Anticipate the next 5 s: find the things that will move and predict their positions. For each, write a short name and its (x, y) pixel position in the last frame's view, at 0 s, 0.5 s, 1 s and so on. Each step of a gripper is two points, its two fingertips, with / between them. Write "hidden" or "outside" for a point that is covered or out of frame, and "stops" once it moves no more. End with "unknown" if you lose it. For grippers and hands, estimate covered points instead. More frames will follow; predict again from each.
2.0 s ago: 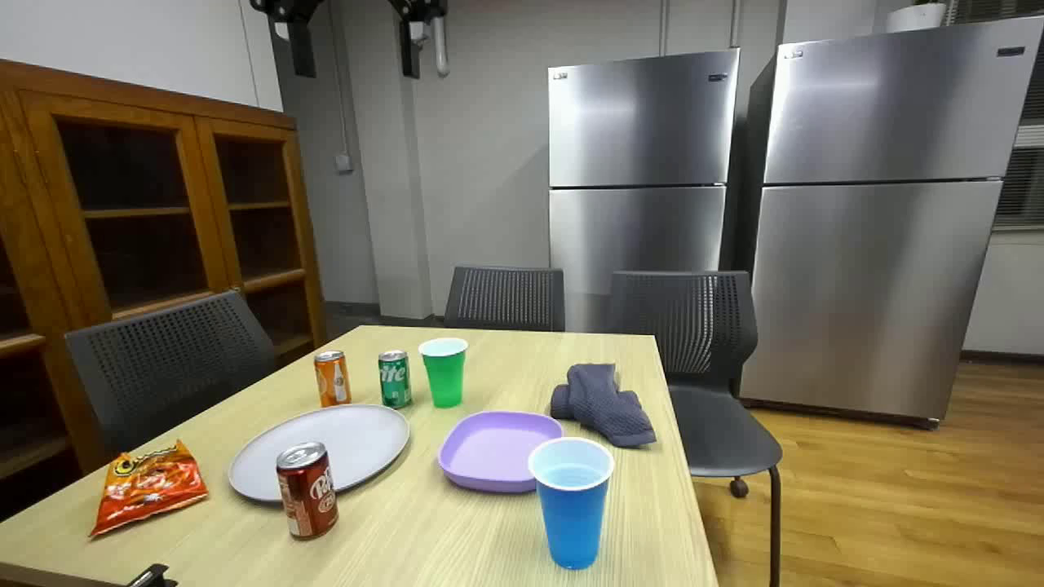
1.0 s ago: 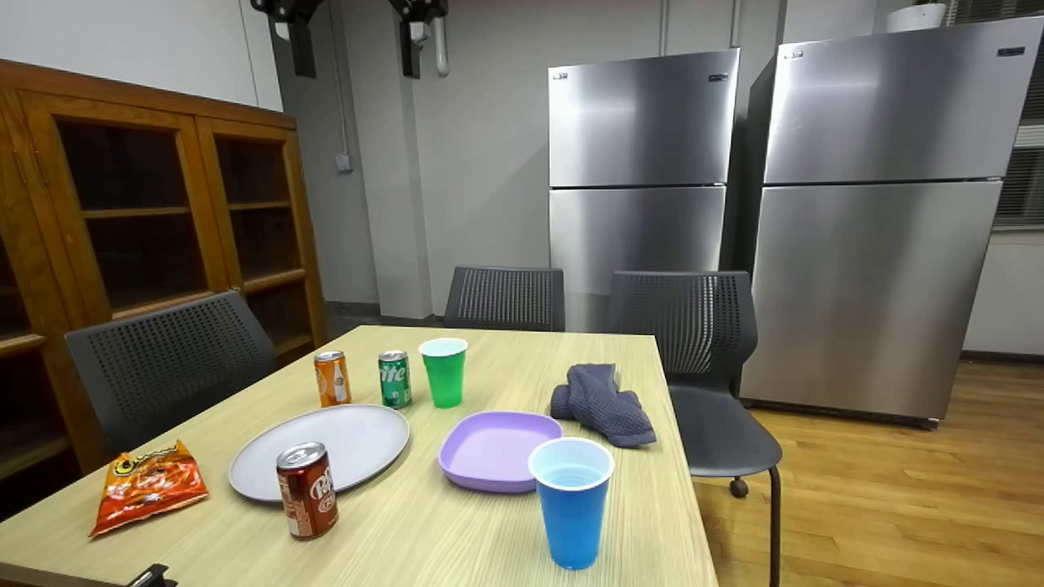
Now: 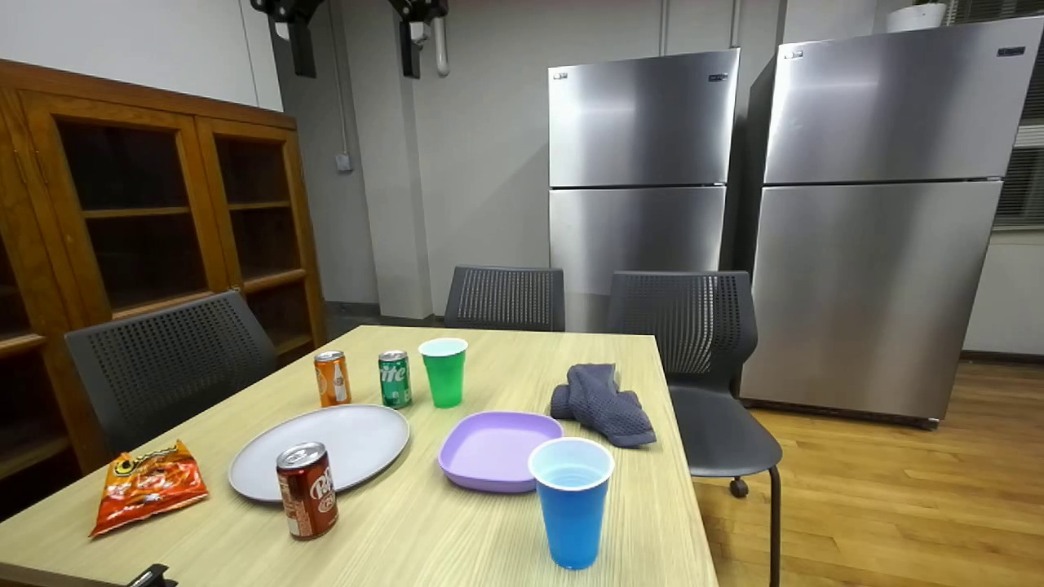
gripper: (415, 78)/(315, 78) (410, 131)/(313, 128) (435, 212)/(348, 209) (491, 296)/(410, 292) (524, 366)/(447, 364) (550, 410)/(475, 409) (564, 439)/(490, 438) (564, 464)/(490, 463) stops

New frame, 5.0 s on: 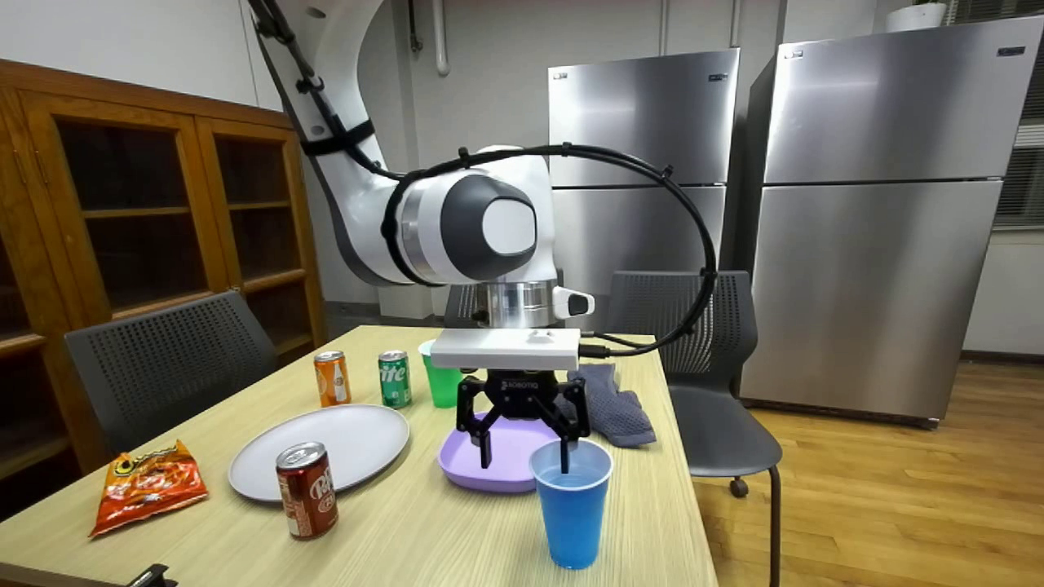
blue plastic cup: (573, 501) (573, 501) (573, 501) (574, 495) (575, 485) (580, 435) (528, 375) (451, 354) (404, 355) (362, 362) (327, 379)
gripper: (563, 470)/(490, 468) (563, 470)/(490, 469) (567, 473)/(495, 473) (551, 479)/(520, 479) (541, 473)/(539, 473) (549, 424)/(546, 425) (499, 363)/(497, 364) (424, 341)/(422, 341) (376, 344)/(373, 344) (337, 349)/(334, 350) (299, 371)/(296, 371)

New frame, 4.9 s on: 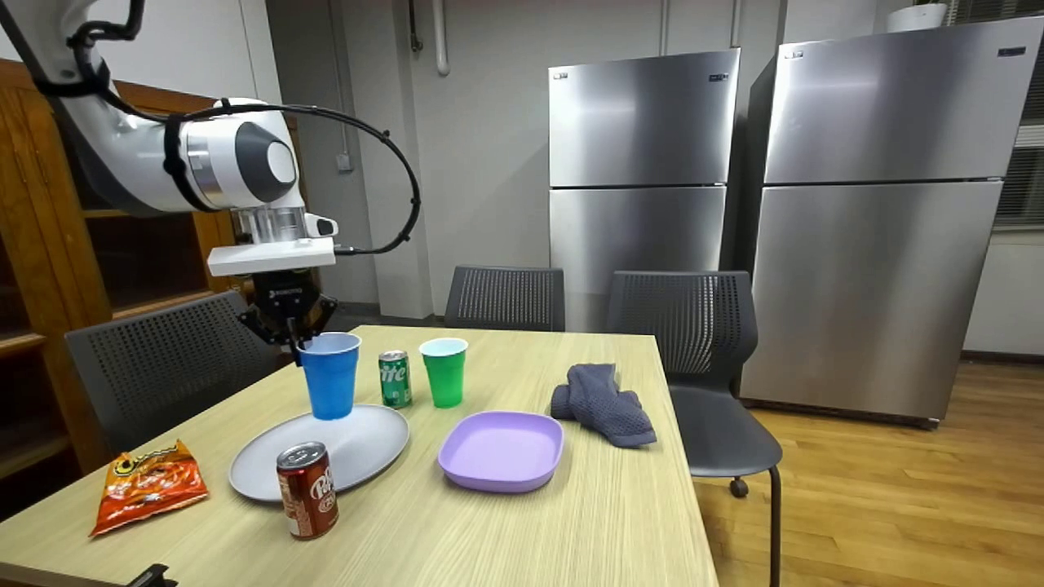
blue plastic cup: (329, 373) (319, 393) (315, 404) (312, 414) stops
gripper: (305, 363)/(302, 363) (293, 385)/(290, 385) (293, 395)/(290, 396) (302, 397)/(283, 403) (313, 373)/(258, 386) (332, 332)/(269, 343) (388, 319)/(330, 326) (412, 320)/(356, 325) (414, 321)/(358, 327) (437, 335)/(385, 338) (460, 346)/(414, 346)

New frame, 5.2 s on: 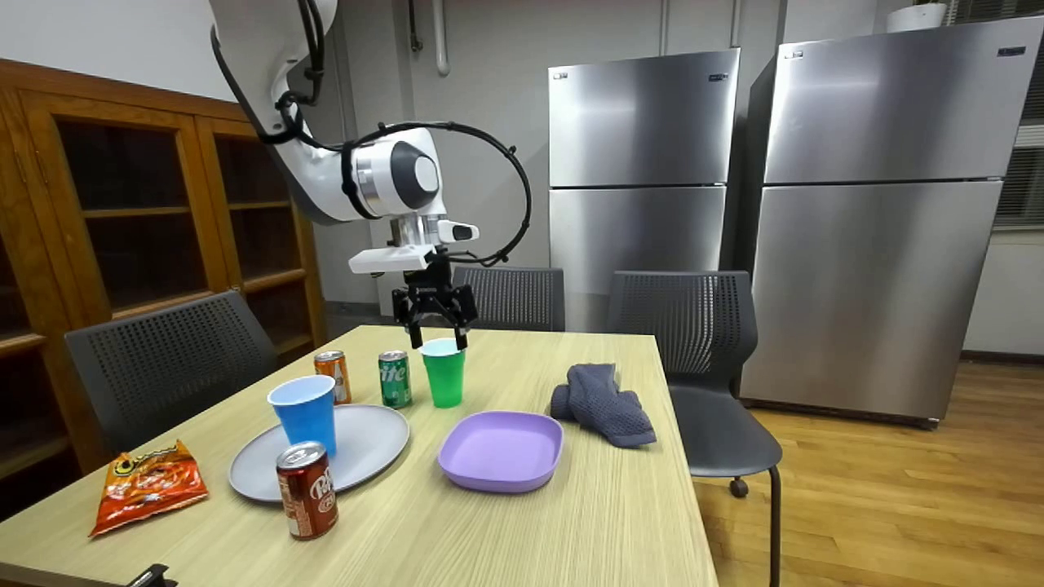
green plastic cup: (444, 370) (444, 370) (444, 370) (444, 370) (444, 370) (445, 370) (446, 368) (441, 349) (425, 337) (395, 344) (374, 363)
gripper: (462, 348)/(419, 348) (467, 349)/(428, 348) (475, 351)/(438, 349) (477, 360)/(442, 357) (475, 366)/(448, 363) (465, 366)/(459, 365) (462, 359)/(460, 359) (460, 341)/(458, 341) (444, 327)/(442, 327) (416, 334)/(414, 333) (394, 352)/(392, 352)

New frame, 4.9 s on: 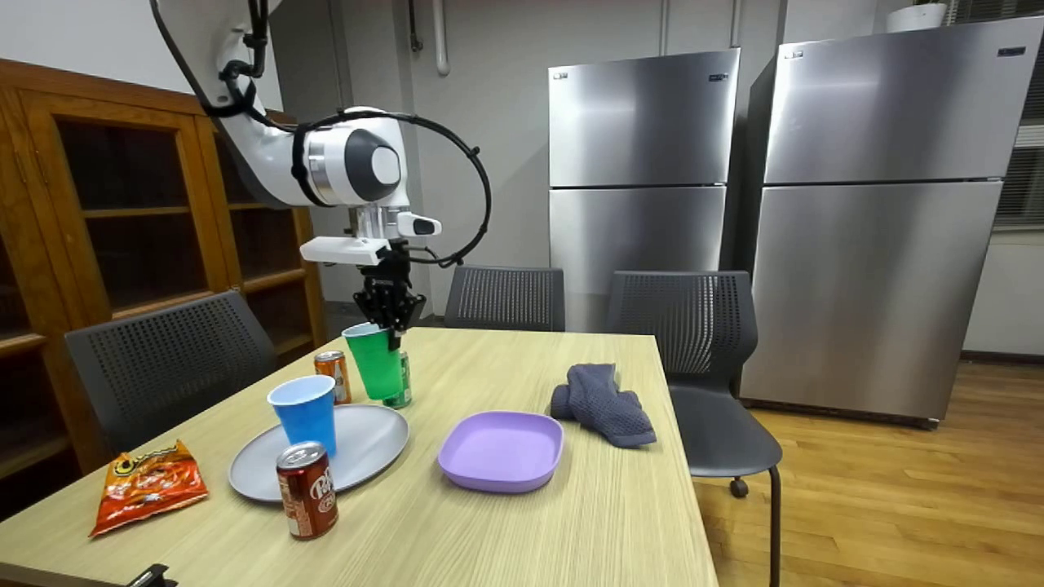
green plastic cup: (375, 360) (369, 376) (363, 392) (364, 400) (367, 406) stops
gripper: (396, 349)/(394, 349) (386, 369)/(384, 369) (384, 381)/(382, 381) (385, 393)/(380, 392) (403, 375)/(370, 372) (412, 360)/(364, 357) (419, 351)/(372, 348) (427, 349)/(383, 347) (420, 344)/(378, 343) (416, 354)/(374, 353) (416, 363)/(374, 363)

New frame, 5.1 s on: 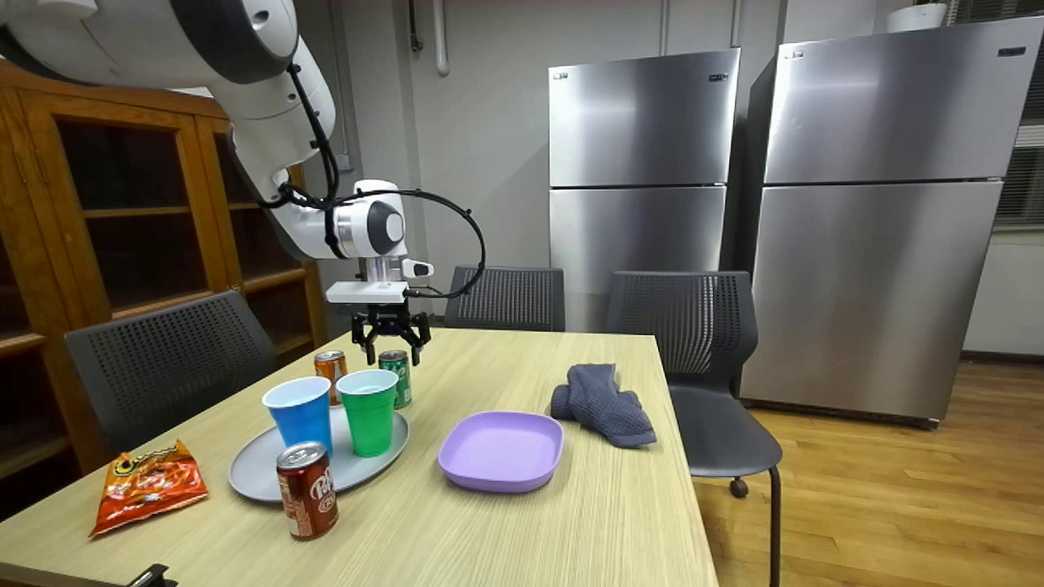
green Sprite can: (395, 378) (395, 378) (395, 378) (395, 378) (404, 368) (415, 355) (434, 354) (457, 360) (478, 367) (495, 378) (513, 389)
gripper: (416, 364)/(374, 364) (416, 364)/(375, 365) (416, 364)/(375, 365) (410, 368)/(382, 369) (413, 368)/(385, 368) (429, 347)/(402, 348) (452, 337)/(424, 338) (475, 342)/(447, 342) (499, 359)/(469, 358) (516, 372)/(485, 370) (531, 380)/(499, 378)

